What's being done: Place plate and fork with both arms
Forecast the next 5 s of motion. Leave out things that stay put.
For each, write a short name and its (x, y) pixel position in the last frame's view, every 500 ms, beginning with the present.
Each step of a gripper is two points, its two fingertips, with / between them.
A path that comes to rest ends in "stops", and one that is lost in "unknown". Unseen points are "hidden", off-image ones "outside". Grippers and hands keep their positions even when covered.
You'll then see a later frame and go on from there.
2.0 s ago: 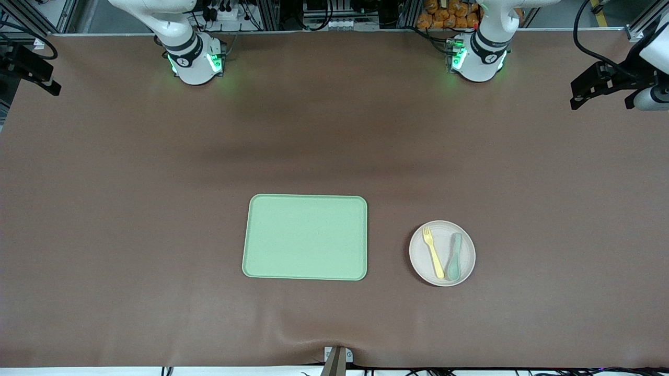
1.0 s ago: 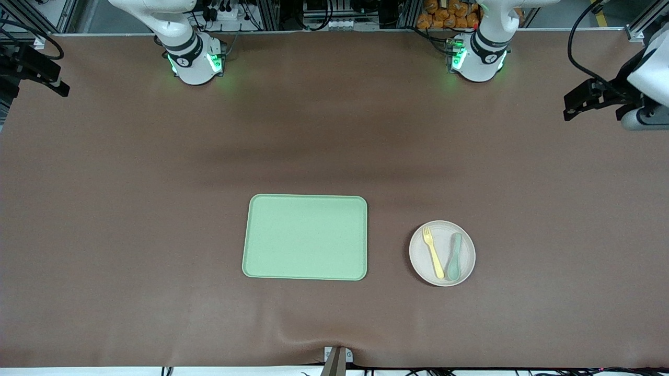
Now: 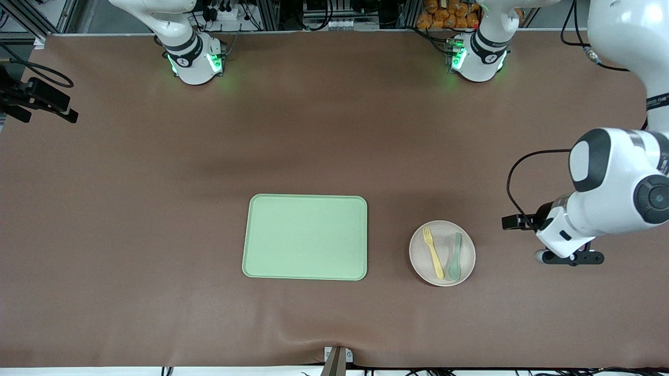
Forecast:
round beige plate: (442, 253) (442, 253) (442, 253) (442, 253) (442, 253) (446, 252) (448, 254) (450, 257) (440, 257) (414, 252) (370, 239)
yellow fork: (433, 253) (433, 253) (433, 253) (433, 253) (433, 253) (438, 250) (441, 251) (443, 256) (430, 256) (401, 251) (358, 238)
pale green spoon: (455, 257) (455, 257) (455, 257) (455, 257) (455, 257) (459, 258) (462, 260) (465, 263) (455, 262) (429, 256) (386, 243)
robot's left gripper: (505, 226)/(539, 226) (493, 244)/(524, 243) (481, 250)/(510, 251) (469, 253)/(497, 254) (463, 253)/(490, 254) (463, 254)/(481, 255) (471, 256)/(472, 256) (476, 259)/(476, 259) (469, 258)/(469, 258) (440, 253)/(440, 253) (392, 234)/(392, 234)

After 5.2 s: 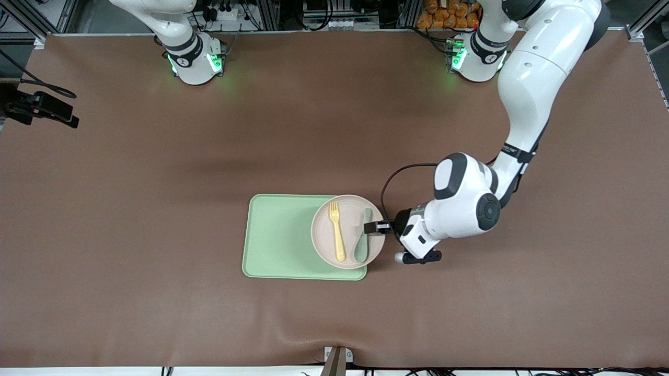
round beige plate: (348, 232) (329, 238) (321, 238) (317, 237) (313, 235) stops
yellow fork: (337, 231) (320, 239) (312, 239) (308, 238) (305, 236) stops
pale green spoon: (364, 235) (345, 241) (336, 241) (332, 240) (327, 238) stops
robot's left gripper: (374, 230)/(374, 230) (354, 234)/(354, 234) (346, 237)/(346, 237) (340, 234)/(340, 234) (336, 233)/(336, 233) (328, 236)/(340, 236) (327, 241)/(354, 241) (387, 244)/(418, 242) (449, 237)/(481, 231) (494, 203)/(528, 196) (528, 172)/(565, 163)
robot's right gripper: (32, 120)/(75, 123) (32, 120)/(75, 123) (31, 120)/(74, 123) (30, 120)/(73, 123) (37, 124)/(80, 128) (50, 126)/(93, 127) (94, 160)/(135, 157) (157, 199)/(195, 195) (216, 238)/(250, 233) (256, 246)/(287, 240) (281, 241)/(307, 236)

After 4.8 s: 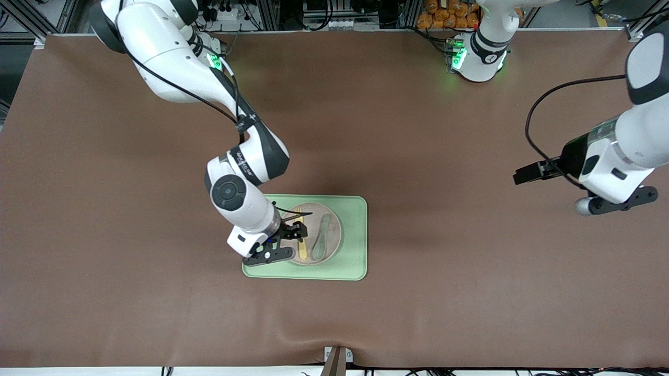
yellow fork: (301, 234) (301, 234) (301, 234) (301, 234) (299, 235) (285, 241) (272, 246) (267, 247) stops
robot's left gripper: (516, 180)/(552, 172) (536, 162)/(575, 153) (541, 151)/(581, 141) (548, 133)/(592, 128) (561, 127)/(608, 126) (570, 118)/(617, 118) (564, 121)/(609, 121) (558, 122)/(603, 123) stops
robot's right gripper: (273, 244)/(300, 238) (286, 239)/(308, 235) (288, 234)/(307, 231) (291, 231)/(306, 229) (297, 232)/(301, 231) (294, 236)/(298, 236) (267, 243)/(272, 243) (264, 243)/(269, 242) (254, 241)/(273, 240) (230, 244)/(260, 244) (182, 230)/(215, 231)

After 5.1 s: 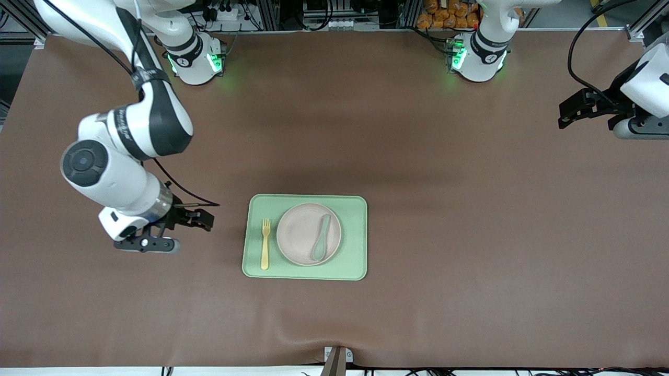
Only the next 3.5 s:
robot's right gripper: (175, 226)/(209, 227) (143, 205)/(180, 207) (90, 167)/(132, 168) (54, 120)/(101, 118) (55, 135)/(100, 134) (38, 143)/(83, 143) (43, 136)/(88, 136) (45, 135)/(90, 134)

